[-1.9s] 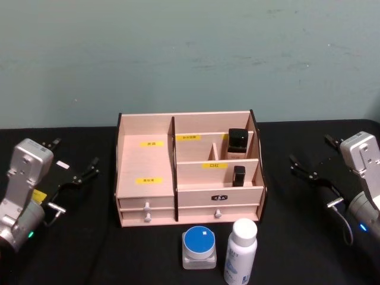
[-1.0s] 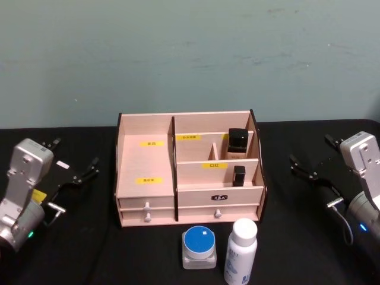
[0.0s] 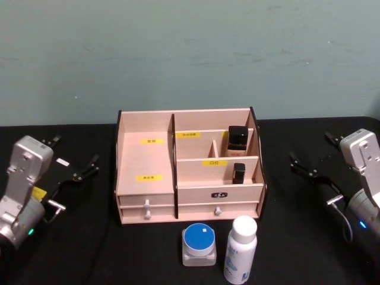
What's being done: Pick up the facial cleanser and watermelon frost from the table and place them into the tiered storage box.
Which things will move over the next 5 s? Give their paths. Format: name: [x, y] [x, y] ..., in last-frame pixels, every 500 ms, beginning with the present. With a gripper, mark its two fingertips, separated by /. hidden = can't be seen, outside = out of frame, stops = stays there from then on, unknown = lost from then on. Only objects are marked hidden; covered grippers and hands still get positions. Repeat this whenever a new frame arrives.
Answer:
white plastic bottle: [240, 251] [240, 251] [240, 251] [240, 251] [240, 251] [240, 251] [240, 251] [240, 251] [240, 251] [239, 246] [237, 212]
robot's right gripper: [295, 154]/[329, 135] [308, 145]/[343, 124] [299, 152]/[331, 122] [270, 197]/[294, 160] [261, 221]/[280, 185] [250, 239]/[267, 203] [237, 251]/[254, 217] [229, 258]/[246, 223] [231, 254]/[244, 226] [232, 250]/[242, 229] [223, 215]/[234, 192]

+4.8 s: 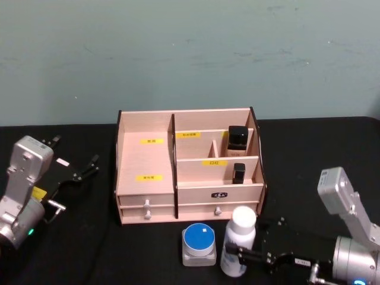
white plastic bottle: [238, 242] [235, 167] [224, 116] [207, 112] [200, 122] [200, 129] [201, 137] [197, 140] stops
robot's right gripper: [229, 241]/[239, 218] [220, 158]/[234, 137] [216, 107]/[232, 90] [193, 113]/[207, 97] [192, 119]/[206, 103] [191, 128]/[205, 113] [192, 134]/[205, 119] [189, 135]/[211, 111] [191, 132]/[211, 98] [212, 215]/[223, 175] [217, 252]/[227, 214]

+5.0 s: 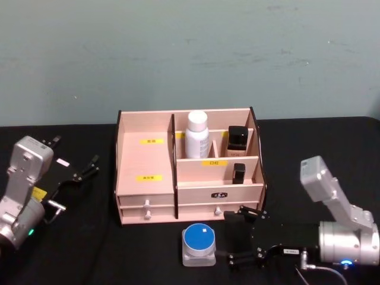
clear jar with blue lid: [199, 247] [199, 247] [199, 247] [199, 247] [199, 247] [199, 247] [199, 247] [199, 247] [199, 247] [199, 247] [190, 240]
robot's right gripper: [217, 252]/[227, 214] [205, 248]/[216, 213] [206, 247]/[217, 212] [201, 253]/[212, 216] [200, 251]/[210, 214] [199, 253]/[209, 217] [196, 251]/[206, 215] [192, 253]/[202, 217] [190, 256]/[200, 220] [191, 250]/[198, 224] [190, 251]/[197, 225]

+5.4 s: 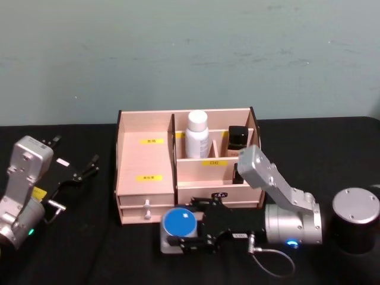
clear jar with blue lid: [179, 232] [156, 197] [153, 172] [146, 164] [146, 163] [144, 168] stops
robot's right gripper: [171, 236]/[178, 208] [145, 198]/[157, 170] [143, 172]/[159, 148] [135, 166]/[151, 142] [137, 165]/[153, 142] [134, 169]/[150, 147] [133, 171]/[149, 149] [135, 169]/[157, 139] [137, 159]/[160, 126] [191, 135]/[219, 102] [290, 120]/[328, 100]

